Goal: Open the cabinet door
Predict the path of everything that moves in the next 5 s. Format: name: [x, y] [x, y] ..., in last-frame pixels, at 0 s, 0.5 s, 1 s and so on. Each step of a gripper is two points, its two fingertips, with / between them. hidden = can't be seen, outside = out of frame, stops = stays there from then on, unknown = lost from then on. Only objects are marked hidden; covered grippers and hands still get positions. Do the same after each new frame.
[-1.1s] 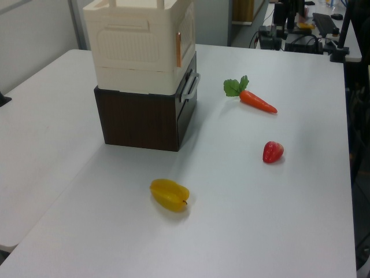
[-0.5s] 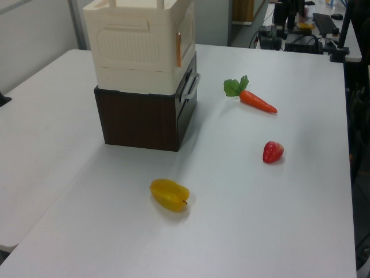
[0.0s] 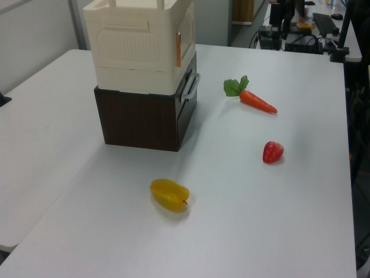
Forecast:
cream cabinet door with copper handle: [185, 36] [185, 36] [185, 36] [185, 36] [184, 36] [184, 36] [191, 36] [207, 34] [217, 33] [219, 32] [221, 31]
gripper: [287, 32]/[277, 39] [257, 40]/[248, 47] [211, 43]/[203, 51] [186, 52]/[179, 64] [180, 53]/[174, 64] [178, 57]/[175, 61] [195, 55]/[194, 57] [226, 51]/[226, 52] [254, 40]/[251, 46] [270, 35]/[265, 42] [291, 25]/[283, 33]

